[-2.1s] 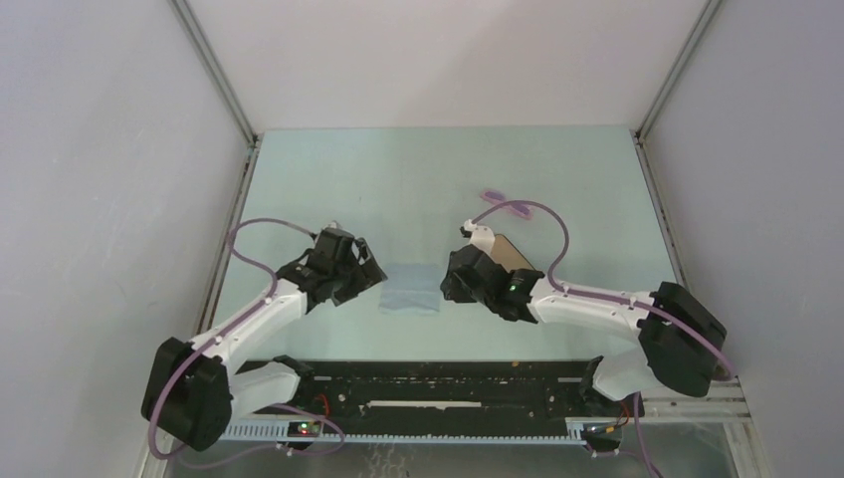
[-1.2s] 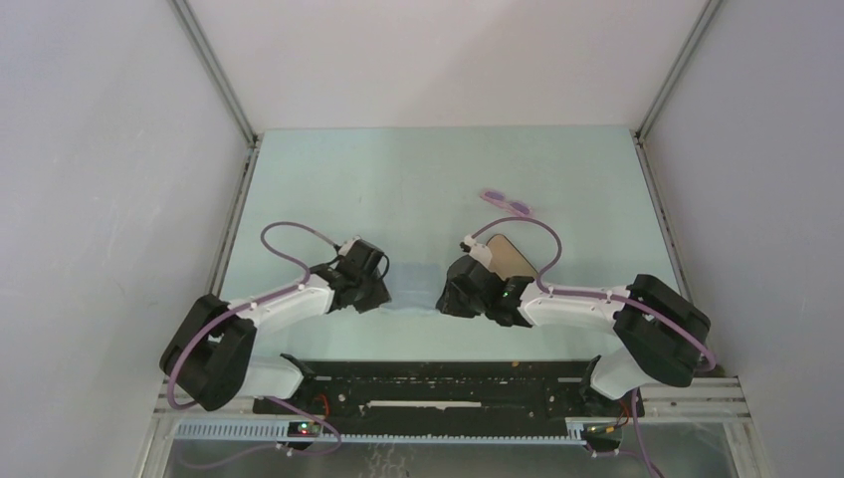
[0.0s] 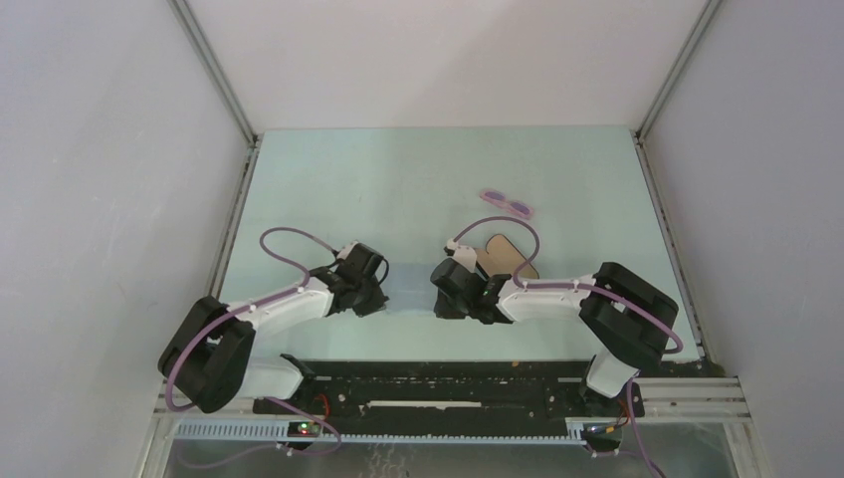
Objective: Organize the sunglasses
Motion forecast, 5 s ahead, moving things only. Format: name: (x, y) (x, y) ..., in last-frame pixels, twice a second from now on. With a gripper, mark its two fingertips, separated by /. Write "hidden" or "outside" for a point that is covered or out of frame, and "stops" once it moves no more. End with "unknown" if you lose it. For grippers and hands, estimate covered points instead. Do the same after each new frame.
robot's left gripper: (383, 306)/(383, 306) (383, 306)/(383, 306) (383, 306)/(383, 306) (383, 306)/(383, 306) (383, 306)/(383, 306) (383, 306)/(383, 306) (378, 308)/(378, 308) (375, 292)/(375, 292) (372, 302)/(372, 302) (380, 270)/(380, 270) (377, 256)/(377, 256)
robot's right gripper: (436, 309)/(440, 309) (431, 310)/(437, 309) (431, 308)/(436, 308) (431, 314)/(438, 312) (430, 310)/(439, 308) (436, 307)/(436, 307) (436, 305)/(436, 305) (436, 296)/(436, 296) (439, 304)/(439, 304) (442, 279)/(442, 279) (437, 259)/(437, 259)

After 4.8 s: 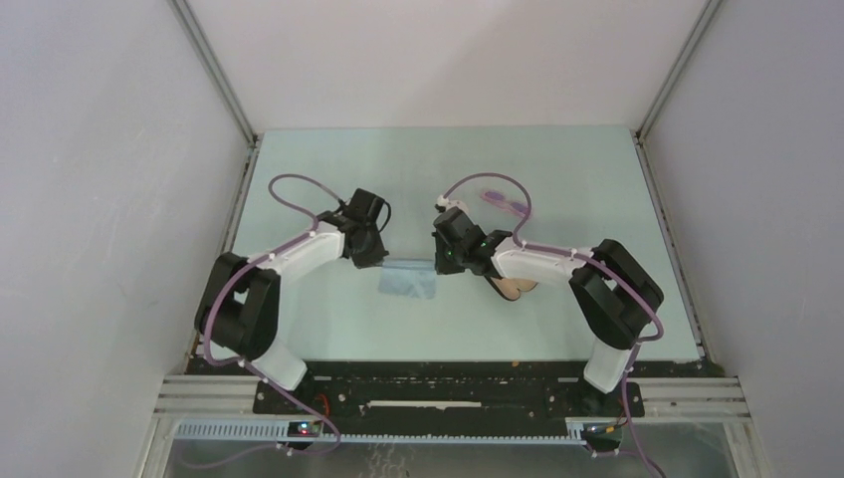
robot's left gripper: (378, 262)/(378, 262) (378, 256)/(378, 256) (375, 267)/(375, 267) (377, 275)/(377, 275) (378, 276)/(378, 276) (375, 279)/(379, 278) (365, 271)/(378, 267) (377, 263)/(387, 261) (378, 272)/(398, 268) stops
robot's right gripper: (439, 265)/(439, 265) (438, 261)/(438, 261) (432, 278)/(432, 278) (437, 281)/(437, 281) (437, 285)/(437, 285) (441, 288)/(441, 288) (448, 278)/(453, 277) (451, 268)/(458, 268) (441, 267)/(451, 263) stops

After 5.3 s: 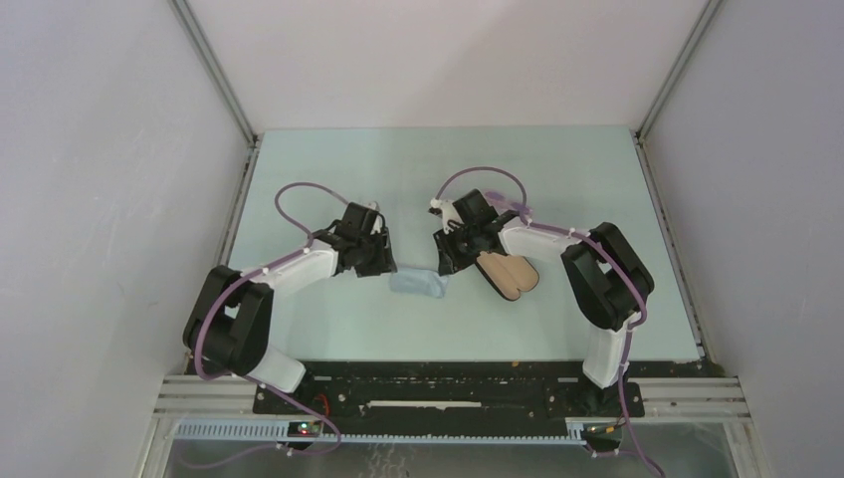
robot's left gripper: (381, 271)/(395, 269) (385, 273)/(393, 271) (390, 270)/(396, 268) (396, 264)/(396, 264) (399, 256)/(399, 256) (397, 253)/(397, 253) (381, 249)/(394, 247) (397, 243)/(403, 241) (408, 249)/(412, 248) (399, 251)/(405, 250) (401, 255)/(407, 254)
robot's right gripper: (440, 273)/(446, 269) (440, 273)/(445, 270) (441, 276)/(446, 273) (446, 274)/(446, 274) (447, 274)/(447, 274) (446, 273)/(446, 273) (445, 268)/(450, 266) (427, 265)/(427, 265) (444, 274)/(444, 274) (445, 266)/(445, 266) (450, 272)/(450, 272)

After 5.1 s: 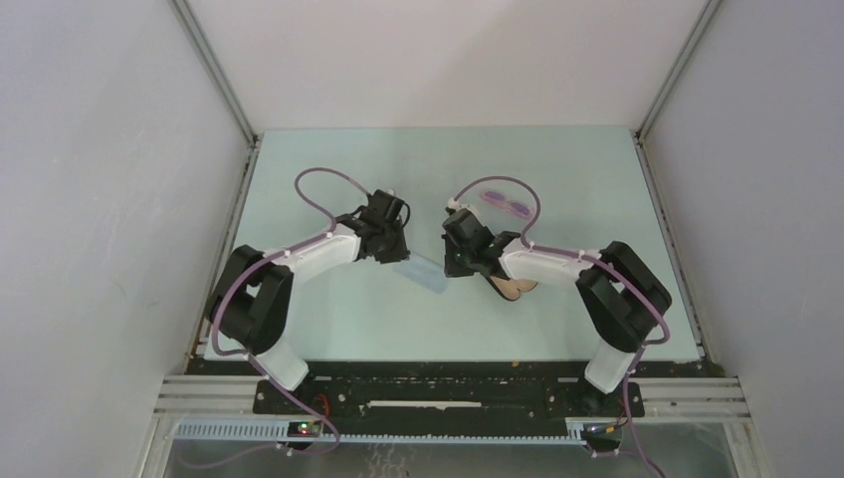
robot's left gripper: (400, 258)/(406, 256) (394, 264)/(400, 263) (390, 282)/(396, 281) (387, 273)/(395, 272) (402, 262)/(410, 261) (405, 278)/(412, 278) (389, 287)/(398, 287) (368, 271)/(379, 268) (368, 276)/(378, 273) (381, 279)/(397, 275) (391, 292)/(405, 287)
robot's right gripper: (447, 270)/(447, 270) (437, 284)/(437, 284) (441, 294)/(441, 294) (461, 262)/(461, 262) (494, 261)/(494, 261) (492, 261)/(492, 261) (488, 262)/(491, 262) (466, 251)/(471, 251) (454, 258)/(457, 257) (447, 253)/(458, 253) (448, 283)/(458, 284)

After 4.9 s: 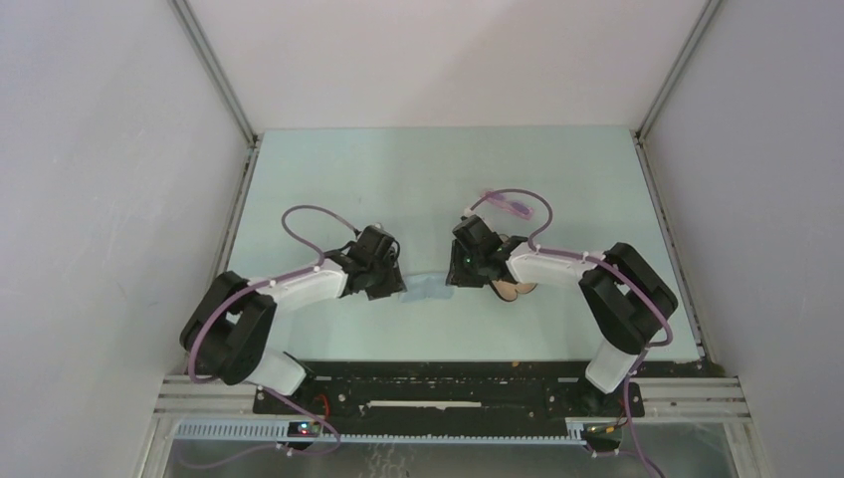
light blue cleaning cloth: (425, 287) (425, 287) (425, 287) (425, 287) (425, 287) (425, 287) (431, 282) (458, 264) (490, 256) (495, 260) (494, 269)
robot's left gripper: (390, 292)/(404, 288) (394, 285)/(405, 281) (397, 280)/(405, 277) (392, 284)/(403, 281) (401, 283)/(401, 283) (402, 283)/(402, 283) (411, 279)/(411, 279) (446, 245)/(446, 245) (489, 227)/(489, 227) (487, 236)/(487, 236) (485, 245)/(485, 245)
robot's right gripper: (448, 282)/(458, 283) (446, 282)/(447, 282) (446, 281)/(446, 281) (446, 281)/(446, 281) (446, 281)/(446, 281) (446, 281)/(446, 281) (452, 273)/(452, 273) (479, 257)/(479, 257) (516, 267)/(516, 267) (514, 272)/(514, 272) (510, 284)/(510, 284)

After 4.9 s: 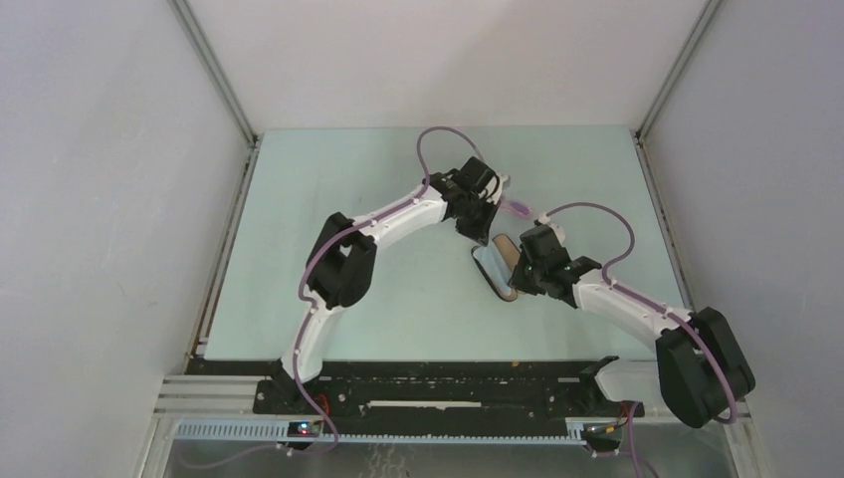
robot's left gripper: (486, 243)/(486, 243) (470, 267)/(470, 267) (464, 274)/(464, 274) (465, 268)/(465, 268) (465, 266)/(465, 266) (468, 262)/(468, 262) (469, 261)/(469, 261) (460, 256)/(469, 259) (460, 244)/(475, 248) (472, 251)/(482, 252) (472, 264)/(479, 266)
robot's right gripper: (511, 283)/(511, 283) (509, 289)/(509, 289) (508, 287)/(508, 287) (511, 286)/(511, 286) (513, 283)/(513, 283) (517, 280)/(517, 280) (519, 279)/(519, 279) (519, 279)/(525, 280) (522, 268)/(527, 269) (509, 266)/(514, 267) (510, 269)/(512, 270)

